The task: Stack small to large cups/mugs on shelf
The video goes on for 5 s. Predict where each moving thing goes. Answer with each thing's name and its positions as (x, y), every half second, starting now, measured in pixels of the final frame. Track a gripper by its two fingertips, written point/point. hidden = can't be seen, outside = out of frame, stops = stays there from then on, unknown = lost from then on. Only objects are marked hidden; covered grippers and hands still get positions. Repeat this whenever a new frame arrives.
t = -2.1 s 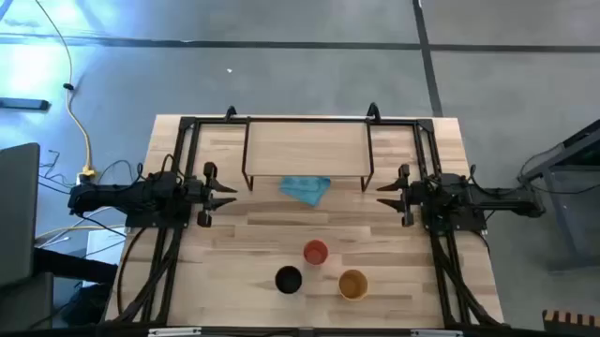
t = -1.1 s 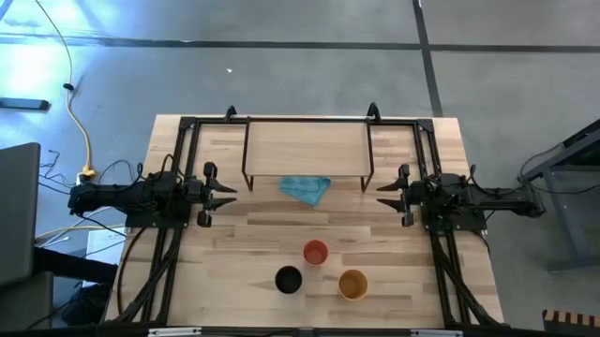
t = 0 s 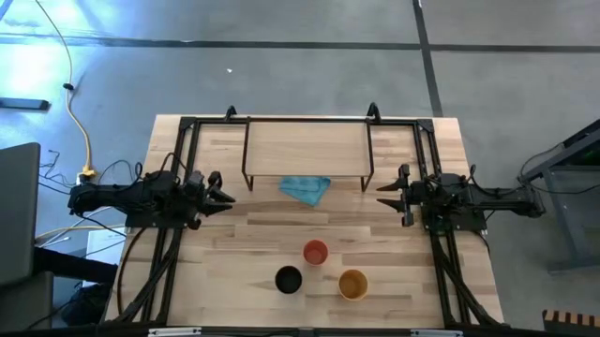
robot's left gripper: (234, 202)/(232, 206) (228, 183)/(225, 187) (229, 182)/(227, 185) (230, 186)/(228, 189) (235, 192)/(233, 194) (236, 194)/(234, 195) (232, 204)/(228, 205) (246, 224)/(242, 227) (242, 216)/(241, 220) (234, 209)/(233, 212) (232, 209)/(231, 213)
robot's right gripper: (376, 199)/(376, 190) (379, 196)/(377, 188) (380, 189)/(377, 187) (376, 192)/(375, 191) (376, 193)/(375, 191) (381, 191)/(377, 190) (379, 184)/(376, 180) (361, 191)/(360, 184) (336, 232)/(334, 223) (314, 247)/(313, 237) (292, 270)/(291, 260)

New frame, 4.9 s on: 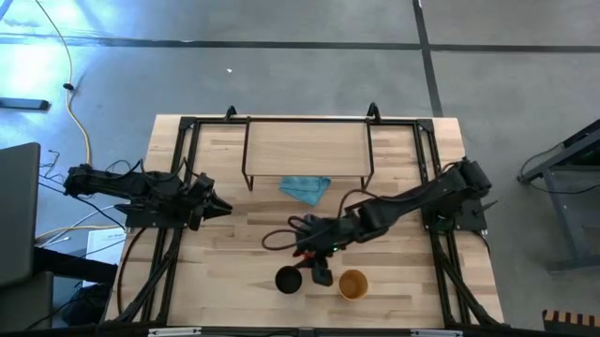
red cup: (316, 252) (316, 252) (316, 252) (316, 252) (316, 252) (316, 252) (316, 252) (314, 249) (317, 238) (324, 195) (330, 155)
robot's right gripper: (293, 267)/(292, 258) (309, 257)/(309, 248) (315, 243)/(316, 234) (315, 244)/(317, 236) (316, 243)/(318, 234) (315, 243)/(317, 235) (314, 244)/(316, 236) (315, 240)/(315, 239) (319, 233)/(319, 233) (327, 189)/(327, 189) (336, 141)/(336, 141)

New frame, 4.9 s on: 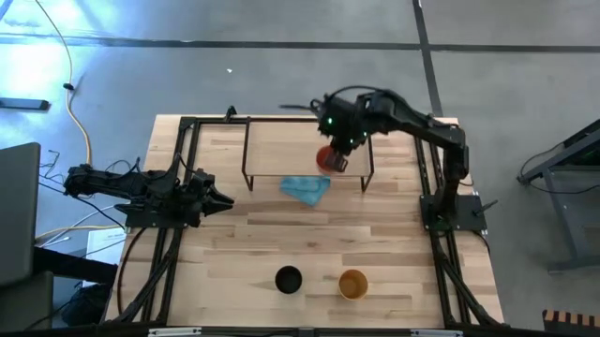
red cup: (328, 160) (339, 134) (344, 145) (345, 140) (346, 135) (345, 139) stops
robot's right gripper: (334, 147)/(334, 147) (345, 121)/(345, 121) (351, 130)/(351, 130) (357, 125)/(357, 125) (352, 123)/(352, 123) (350, 127)/(350, 127) (351, 128)/(351, 128) (347, 129)/(347, 129) (348, 130)/(350, 128) (350, 128)/(355, 123) (361, 134)/(365, 129)

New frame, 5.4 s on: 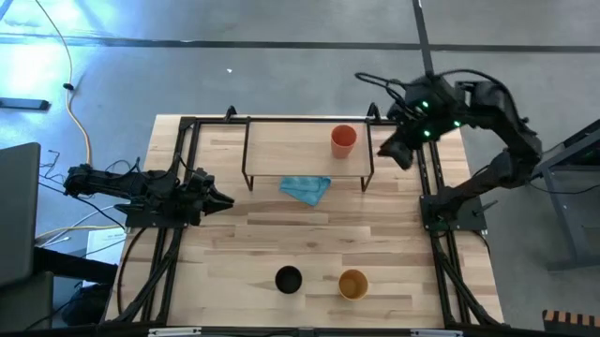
robot's left gripper: (234, 202)/(233, 206) (232, 210)/(231, 213) (230, 215)/(227, 219) (229, 215)/(227, 218) (233, 218)/(230, 221) stops
robot's right gripper: (376, 156)/(379, 150) (376, 192)/(377, 185) (371, 216)/(372, 207) (378, 255)/(379, 247) (359, 271)/(362, 262) (353, 270)/(357, 262) (361, 279)/(365, 271) (361, 278)/(363, 273) (354, 275)/(357, 268) stops

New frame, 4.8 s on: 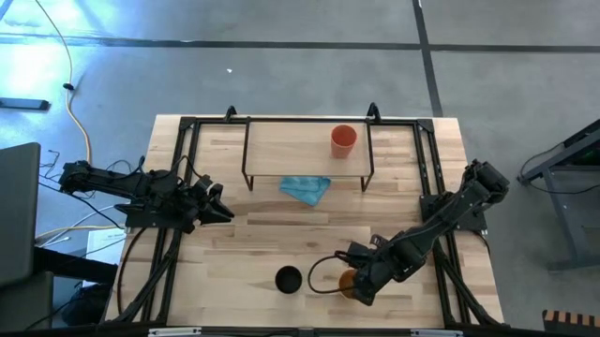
orange cup: (352, 285) (352, 285) (352, 285) (352, 285) (352, 284) (348, 284) (343, 256) (338, 229) (334, 200) (331, 177) (322, 162)
robot's right gripper: (356, 278)/(359, 271) (356, 273)/(359, 266) (355, 274)/(358, 268) (352, 271)/(355, 265) (353, 272)/(354, 269) (351, 271)/(351, 271) (347, 261)/(347, 261) (339, 223)/(339, 223) (340, 187)/(340, 187) (336, 163)/(336, 163) (326, 147)/(326, 147)

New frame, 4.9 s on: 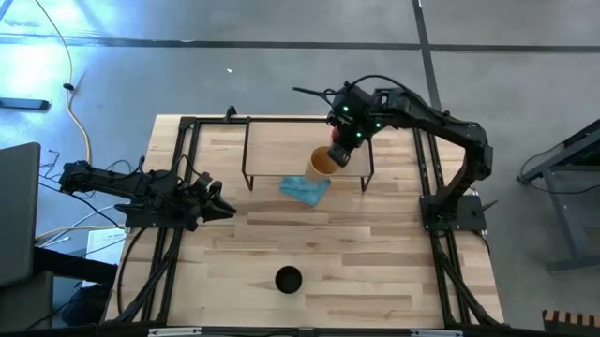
orange cup: (322, 164) (319, 154) (315, 144) (311, 135) stops
robot's right gripper: (329, 151)/(329, 151) (319, 131)/(319, 131) (313, 116)/(313, 116) (320, 122)/(320, 122) stops

